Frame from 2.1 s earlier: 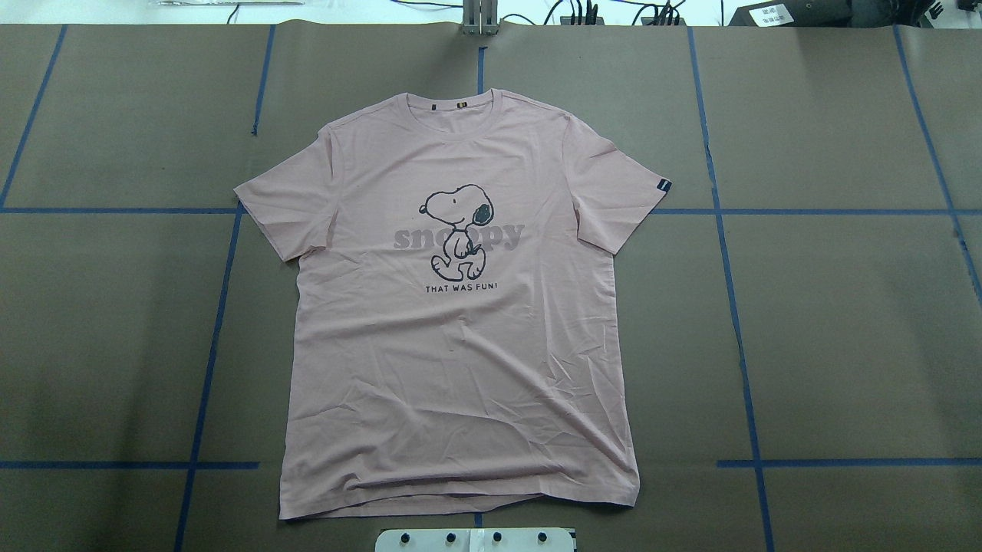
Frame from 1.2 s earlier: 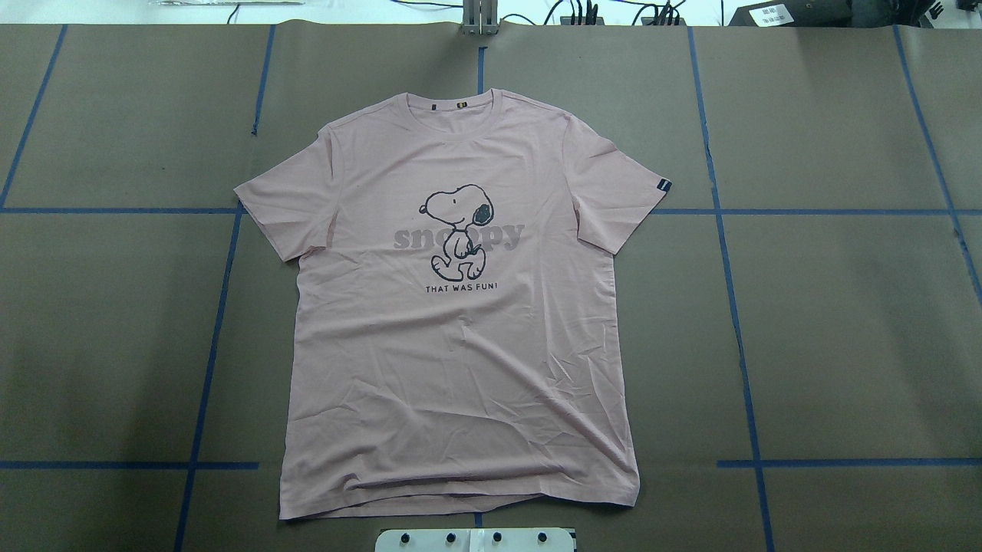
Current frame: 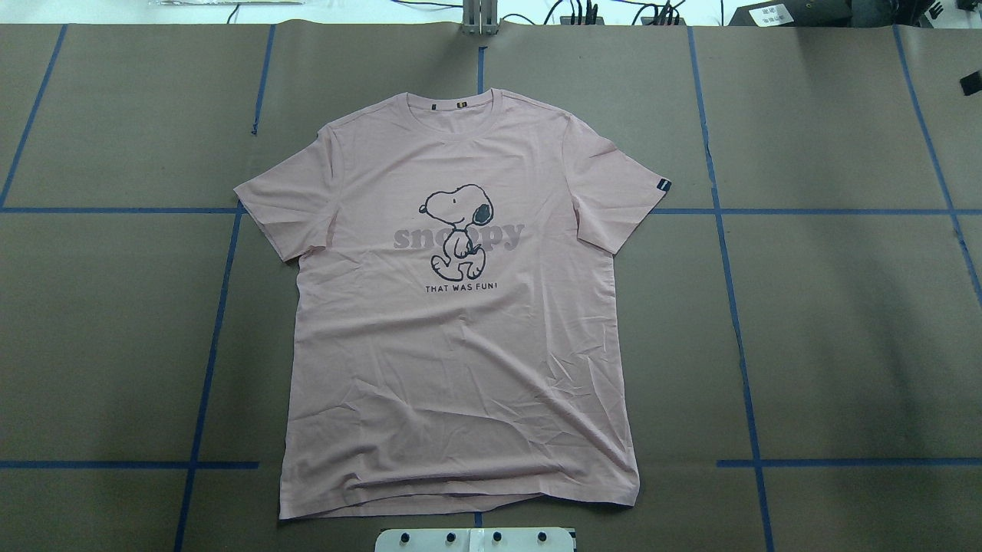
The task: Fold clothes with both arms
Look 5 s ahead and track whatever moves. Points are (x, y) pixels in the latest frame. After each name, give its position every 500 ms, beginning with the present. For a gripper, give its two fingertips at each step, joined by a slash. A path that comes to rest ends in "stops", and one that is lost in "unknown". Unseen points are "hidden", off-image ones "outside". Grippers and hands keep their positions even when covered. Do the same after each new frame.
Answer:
robot's right gripper: (958, 89)/outside (766, 103)/(820, 102) (658, 133)/(696, 138) (642, 163)/(677, 167) (646, 172)/(677, 176) (646, 177)/(674, 179) (656, 177)/(657, 177) (636, 164)/(637, 164) (569, 158)/(570, 158) (540, 167)/(541, 167) (528, 149)/(565, 151)

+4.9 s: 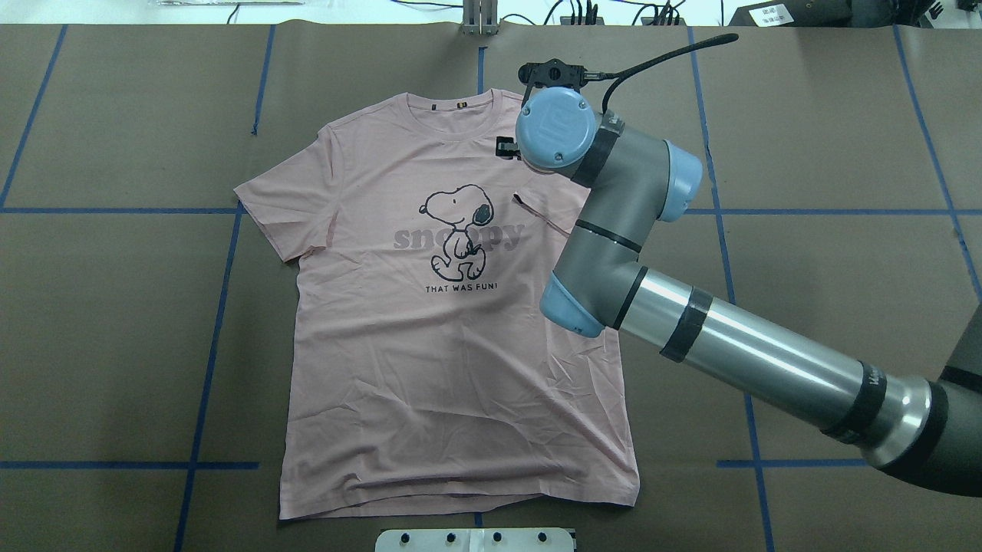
robot's left gripper: outside (26, 90)/(75, 114) (127, 128)/(164, 136) (206, 165)/(236, 167) (227, 180)/(255, 181) (232, 186)/(257, 187) (232, 188)/(257, 189) (238, 189)/(253, 190) (248, 189)/(248, 189) (252, 183)/(252, 183) (304, 204)/(305, 205)
robot's right gripper: (527, 154)/(560, 156) (569, 102)/(626, 101) (715, 84)/(768, 73) (751, 92)/(801, 80) stops

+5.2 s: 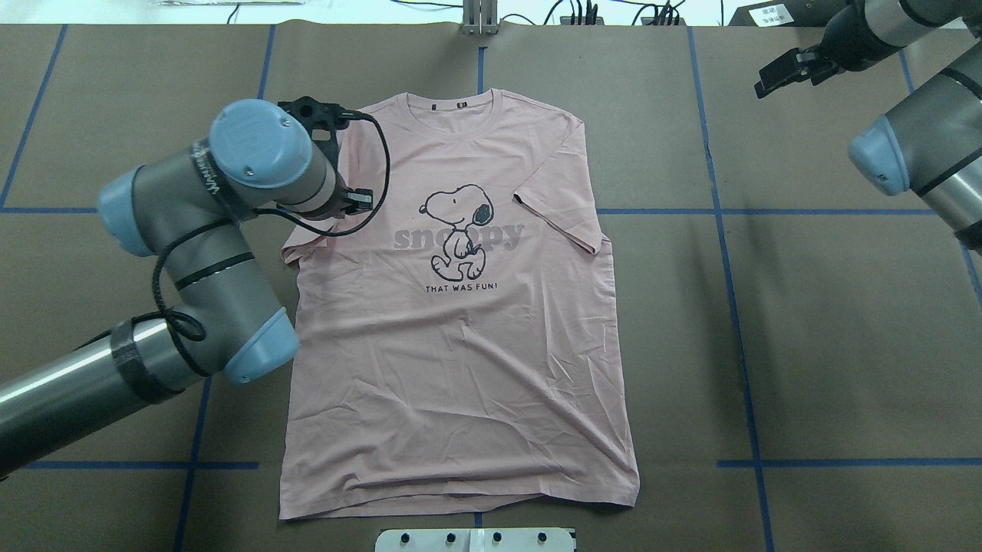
robot's left gripper: (341, 212)/(341, 212) (375, 207)/(376, 207) (391, 195)/(391, 195) (387, 193)/(409, 194) (339, 207)/(399, 216) (292, 255)/(356, 262) (286, 379)/(334, 373) (283, 463)/(317, 455) (271, 483)/(305, 475) (275, 502)/(304, 496) (286, 509)/(296, 507)
robot's right gripper: (757, 92)/(808, 80) (757, 91)/(807, 79) (756, 90)/(806, 78) (738, 91)/(789, 83) (656, 161)/(710, 164) (607, 316)/(665, 325) (602, 415)/(654, 426) (598, 436)/(650, 446) stops

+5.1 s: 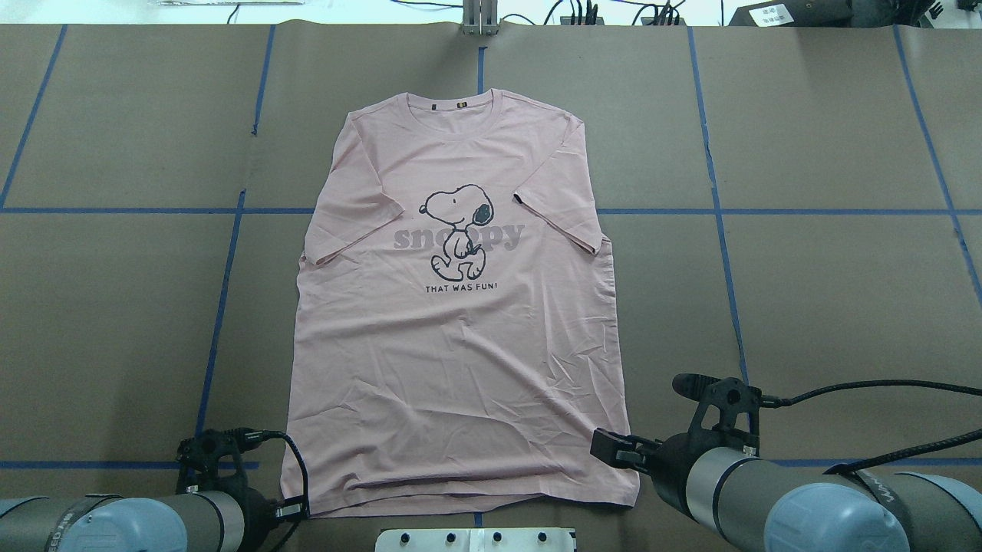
pink Snoopy T-shirt: (459, 310) (459, 310) (459, 310) (459, 310) (459, 310) (460, 310) (455, 345) (454, 359) (456, 319) (452, 285) (450, 273)
robot's left gripper: (287, 509)/(295, 507) (292, 509)/(292, 508) (297, 509)/(297, 508) (298, 509)/(299, 508) (298, 508)/(299, 508) (301, 508)/(302, 507) (265, 524)/(266, 524) (244, 482)/(244, 482) (286, 336)/(287, 336) (279, 230)/(280, 230) (291, 171)/(293, 171)
robot's right gripper: (598, 436)/(651, 446) (597, 444)/(649, 454) (609, 478)/(644, 490) (598, 490)/(631, 503) (601, 487)/(622, 496) (613, 474)/(613, 474) (647, 482)/(647, 482) (660, 489)/(661, 489) (598, 364)/(599, 365) (578, 253)/(578, 253) (568, 169)/(568, 169)

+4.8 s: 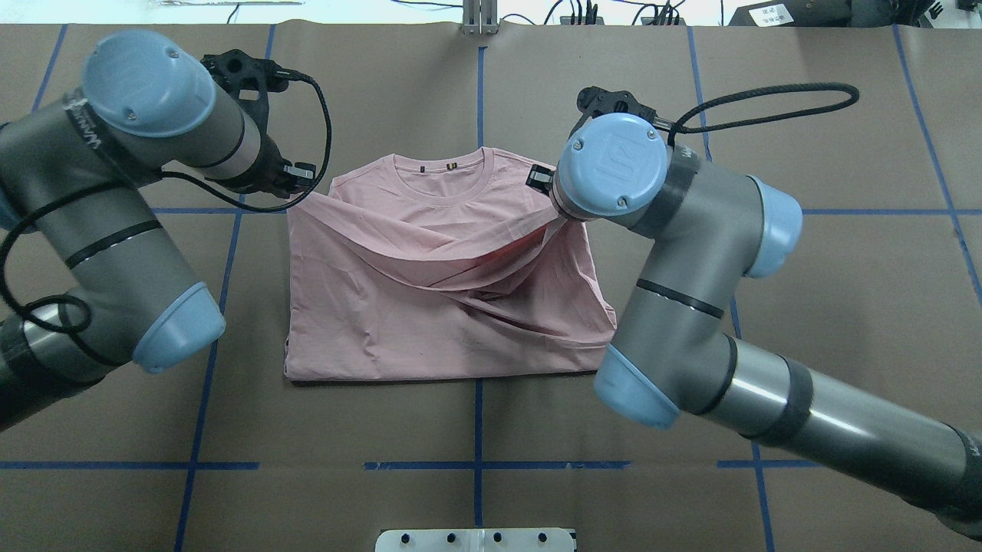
pink Snoopy T-shirt: (450, 274) (452, 270) (454, 265) (456, 261) (456, 261) (456, 261) (456, 261) (456, 260) (445, 253) (411, 234) (369, 196)
robot's left gripper: (286, 191)/(287, 192) (276, 146)/(287, 148) (235, 132)/(287, 144) (234, 172)/(289, 183) (256, 279)/(305, 281) (284, 335)/(324, 335) (292, 353)/(326, 354) (307, 357)/(314, 357) (289, 331)/(290, 331) (230, 211)/(231, 212) (238, 89)/(238, 89)
robot's right gripper: (570, 200)/(570, 201) (587, 139)/(590, 139) (575, 121)/(618, 129) (570, 125)/(624, 134) stops

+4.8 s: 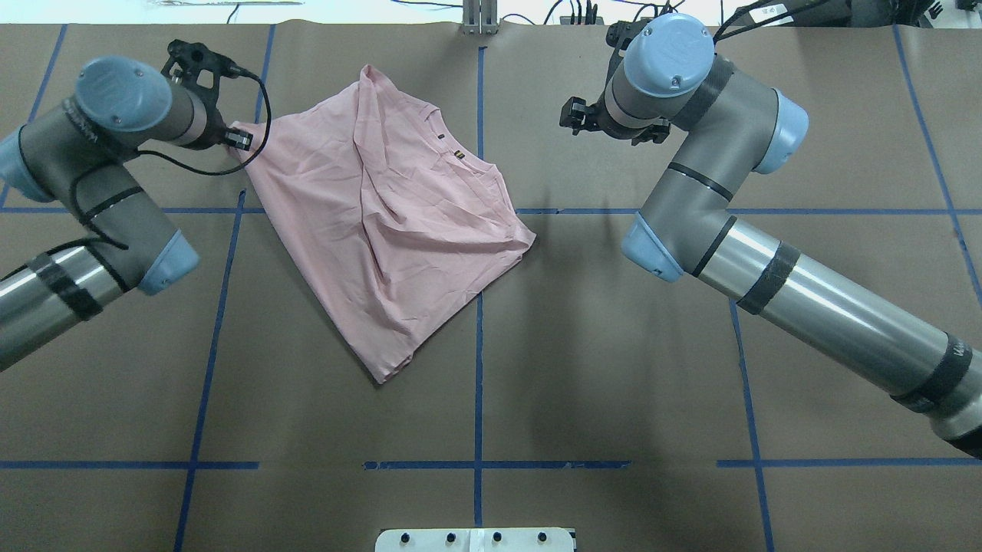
pink Snoopy T-shirt: (384, 212) (354, 179) (351, 179) (351, 179) (351, 179) (351, 179) (351, 179) (351, 179) (350, 179) (350, 179) (358, 184)
robot's left gripper: (231, 135)/(232, 135) (238, 62)/(241, 63) (197, 43)/(235, 58) (178, 40)/(230, 62) (179, 40)/(231, 62) (178, 42)/(230, 63) (175, 45)/(227, 66) stops
robot's right gripper: (576, 130)/(630, 140) (568, 127)/(622, 137) (528, 138)/(579, 155) (474, 183)/(510, 194) (439, 214)/(469, 220) (436, 216)/(460, 219) (438, 221)/(462, 223) (438, 231)/(461, 233) (443, 240)/(463, 242) (454, 242)/(455, 242) (488, 275)/(489, 275)

